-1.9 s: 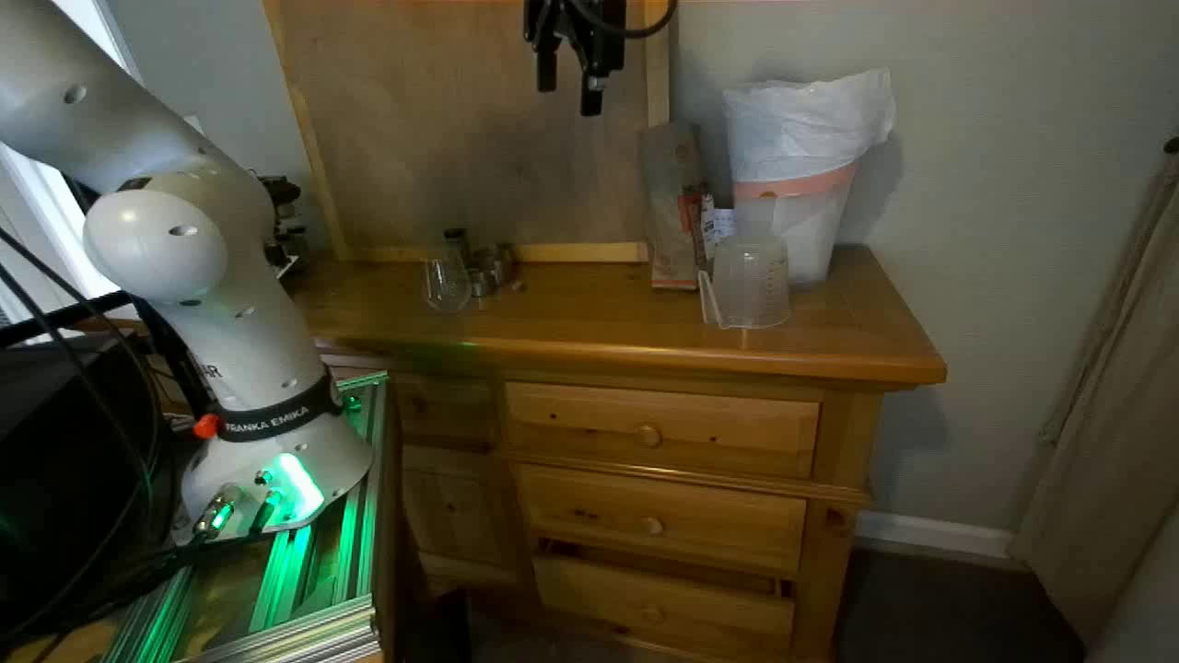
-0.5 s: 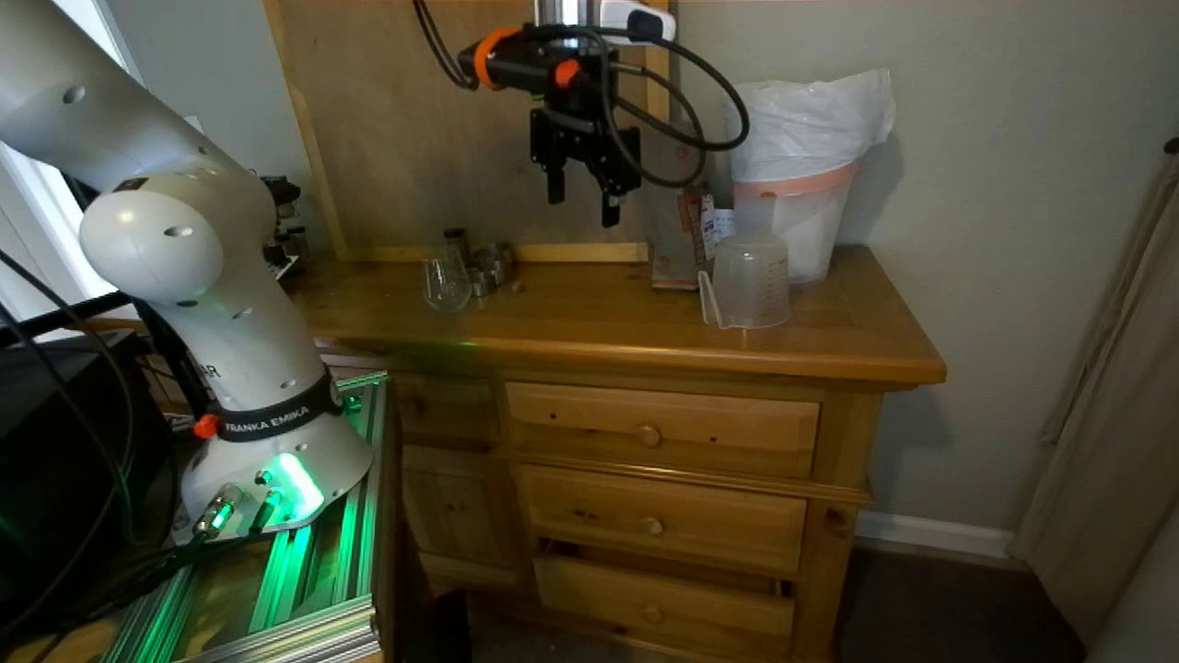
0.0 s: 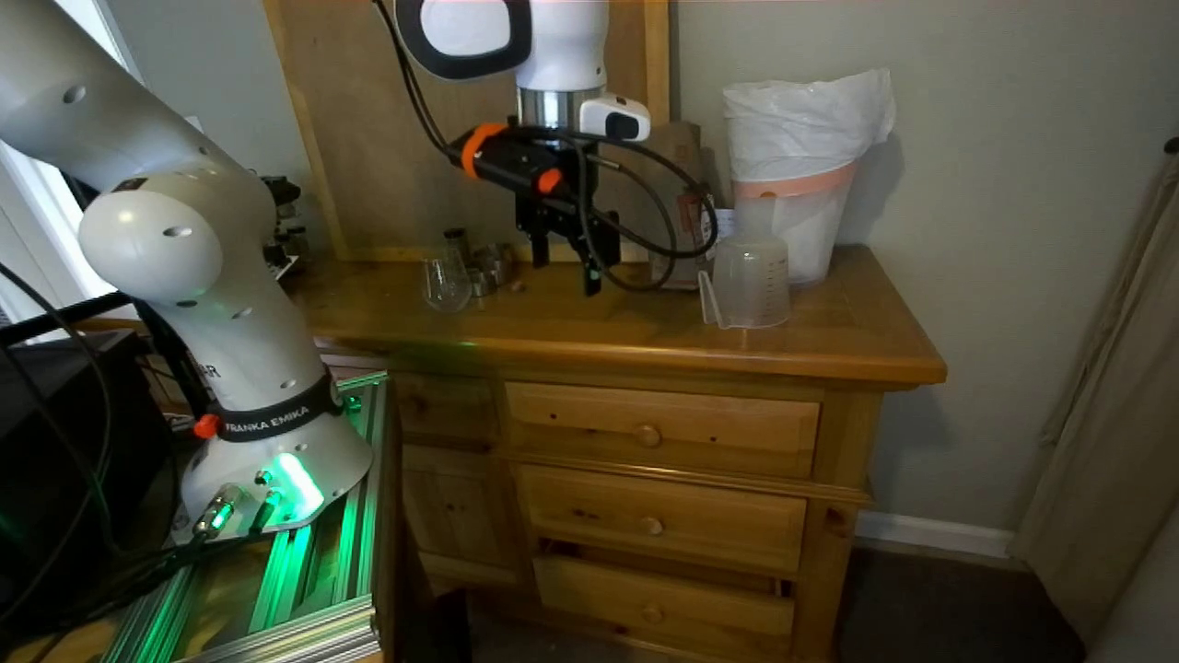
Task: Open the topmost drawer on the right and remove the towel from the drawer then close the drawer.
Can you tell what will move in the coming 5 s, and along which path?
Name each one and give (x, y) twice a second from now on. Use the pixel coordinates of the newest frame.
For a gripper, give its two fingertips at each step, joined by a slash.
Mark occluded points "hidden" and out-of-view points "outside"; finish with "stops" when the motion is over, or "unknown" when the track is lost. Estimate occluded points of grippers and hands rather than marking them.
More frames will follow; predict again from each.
gripper: (592, 292)/(545, 268) (595, 289)/(547, 265) (577, 327)/(526, 298) (614, 354)/(561, 329) (592, 398)/(541, 371) (586, 411)/(535, 383) (590, 426)/(535, 405) (606, 417)/(553, 402) (612, 422)/(558, 407) (633, 431)/(580, 419) (646, 435)/(595, 423)

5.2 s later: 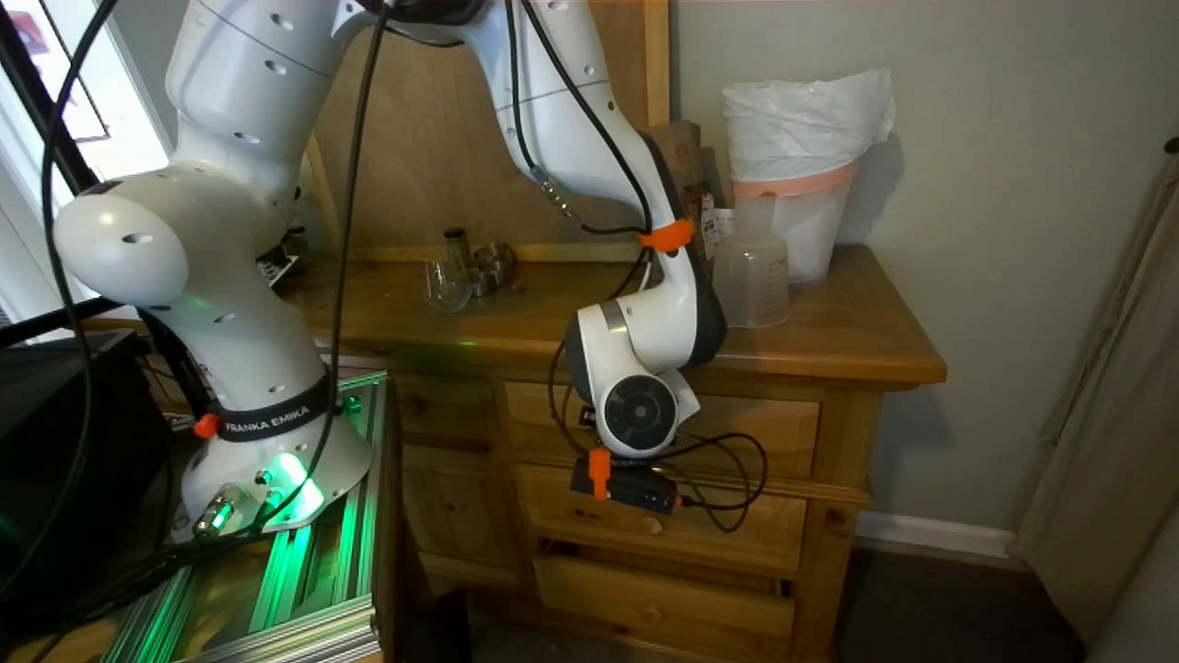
gripper: (648, 437)/(598, 425) (652, 436)/(603, 424) (661, 434)/(613, 423) (657, 438)/(631, 431) (657, 438)/(631, 432) (656, 447)/(629, 440) (653, 460)/(626, 451) (667, 480)/(636, 469) (672, 483)/(619, 464) (666, 468)/(616, 451) (664, 461)/(620, 448)

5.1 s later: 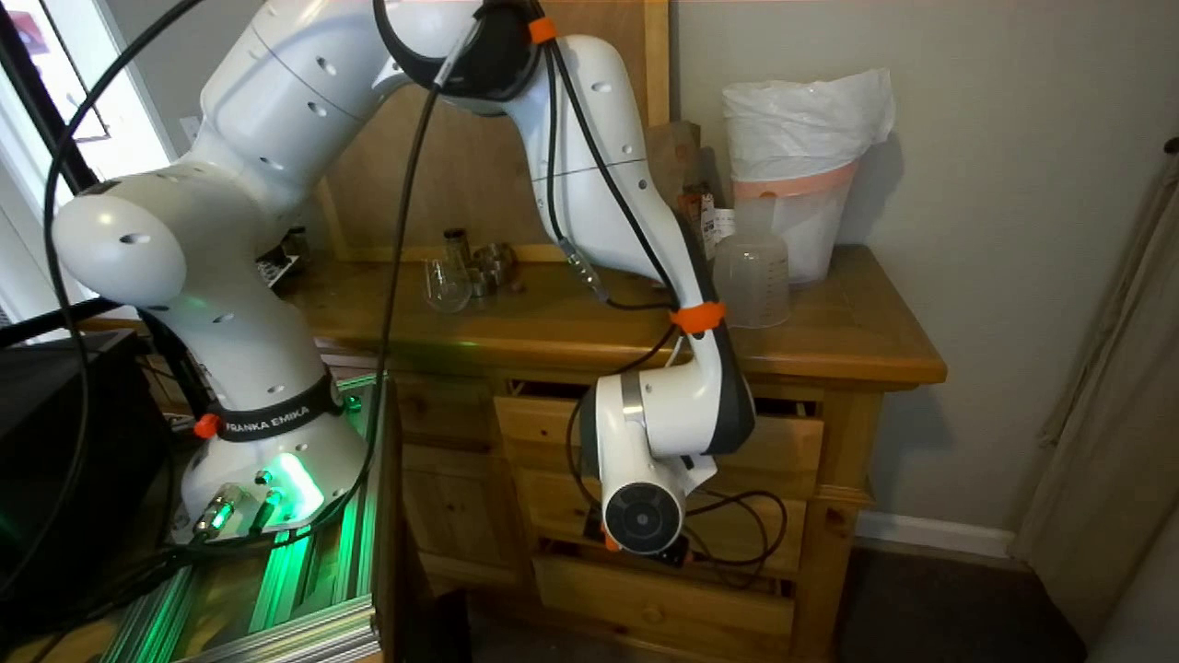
wooden drawer with round knob: (658, 438) (658, 438) (658, 440) (656, 448) (654, 455) (653, 458) stops
gripper: (662, 461)/(624, 450) (652, 459)/(625, 451) (652, 462)/(625, 454) (648, 477)/(620, 468) (645, 490)/(617, 480) (643, 501)/(614, 490) (641, 510)/(612, 497) (657, 525)/(614, 506) (712, 519)/(644, 495) (663, 463)/(601, 449) (622, 420)/(566, 413)

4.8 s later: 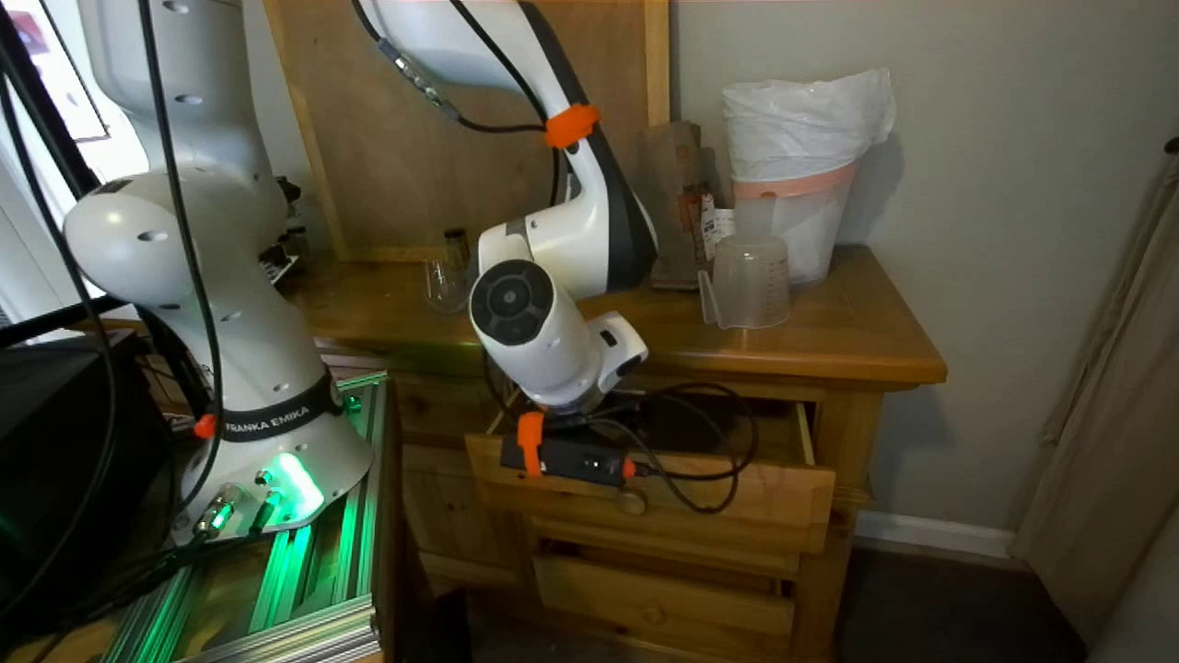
gripper: (632, 433)/(574, 425) (616, 407)/(562, 402) (614, 408)/(561, 403) (613, 414)/(560, 411) (636, 427)/(583, 422) (649, 443)/(596, 436) (644, 462)/(593, 453) (638, 471)/(587, 462) (629, 476)/(595, 469) (615, 474)/(609, 473) (613, 472)/(612, 472)

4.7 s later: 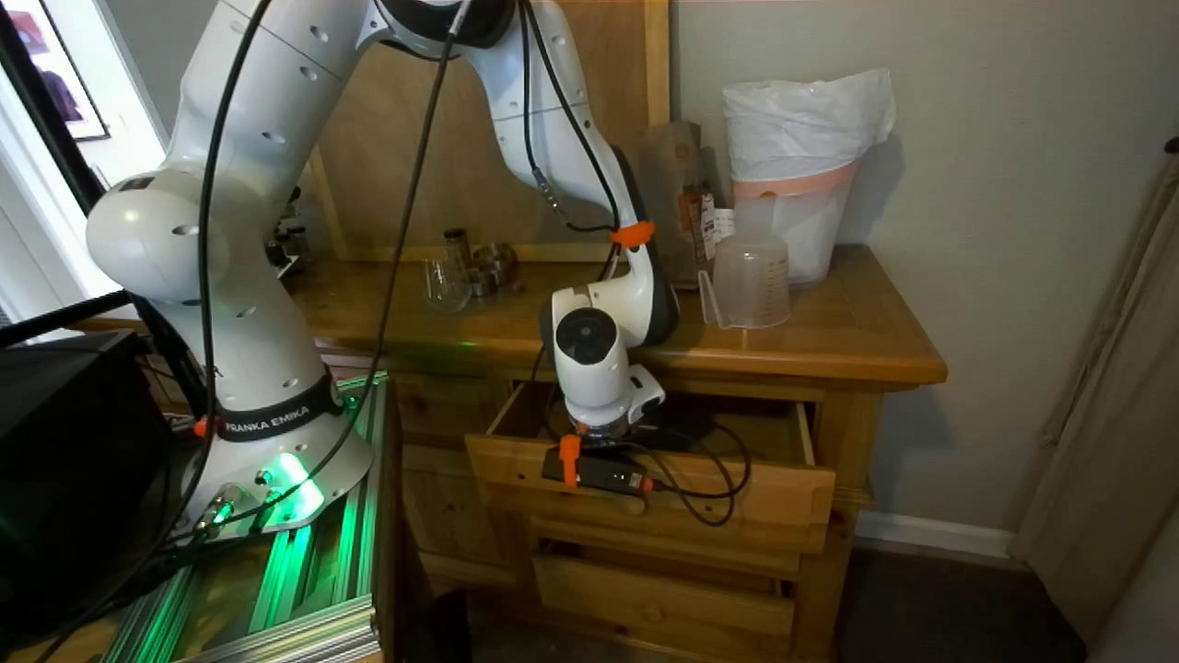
light blue towel: hidden hidden hidden (622, 441) (630, 422) (638, 402) (631, 382) (618, 367) (607, 351) (593, 340) (578, 333)
gripper: (612, 474)/(612, 474) (614, 468)/(613, 468) (624, 442)/(624, 442) (623, 419)/(622, 419) (622, 371)/(621, 371) (627, 333)/(626, 333) (618, 305)/(618, 306) (608, 293)/(607, 293) (602, 278)/(601, 278) (586, 274)/(585, 274) (568, 263)/(567, 263)

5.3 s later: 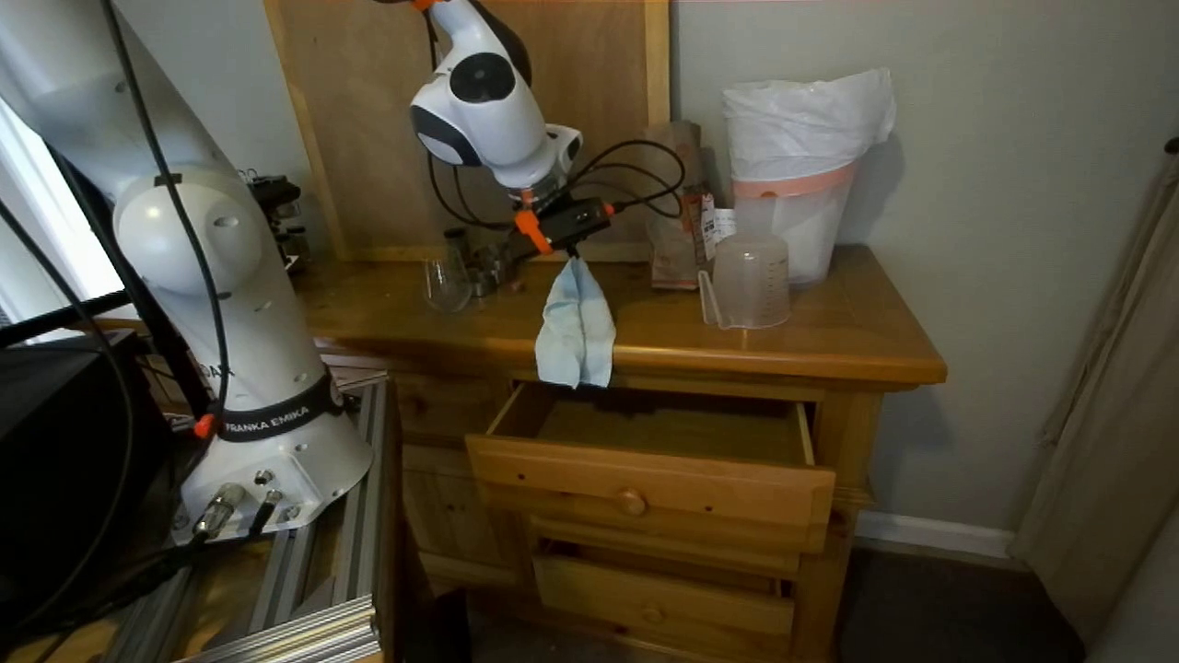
light blue towel: (575, 330) (575, 330) (572, 302) (571, 295) (571, 296) (570, 301) (569, 302) hidden hidden hidden hidden
gripper: (574, 256)/(573, 257) (577, 256)/(576, 256) (566, 237)/(565, 238) (578, 243)/(573, 245) (584, 246)/(556, 260) (600, 248)/(552, 266) (604, 259)/(547, 265) (600, 293)/(539, 286) (607, 301)/(545, 294) (628, 350)/(564, 340) (616, 418)/(560, 404)

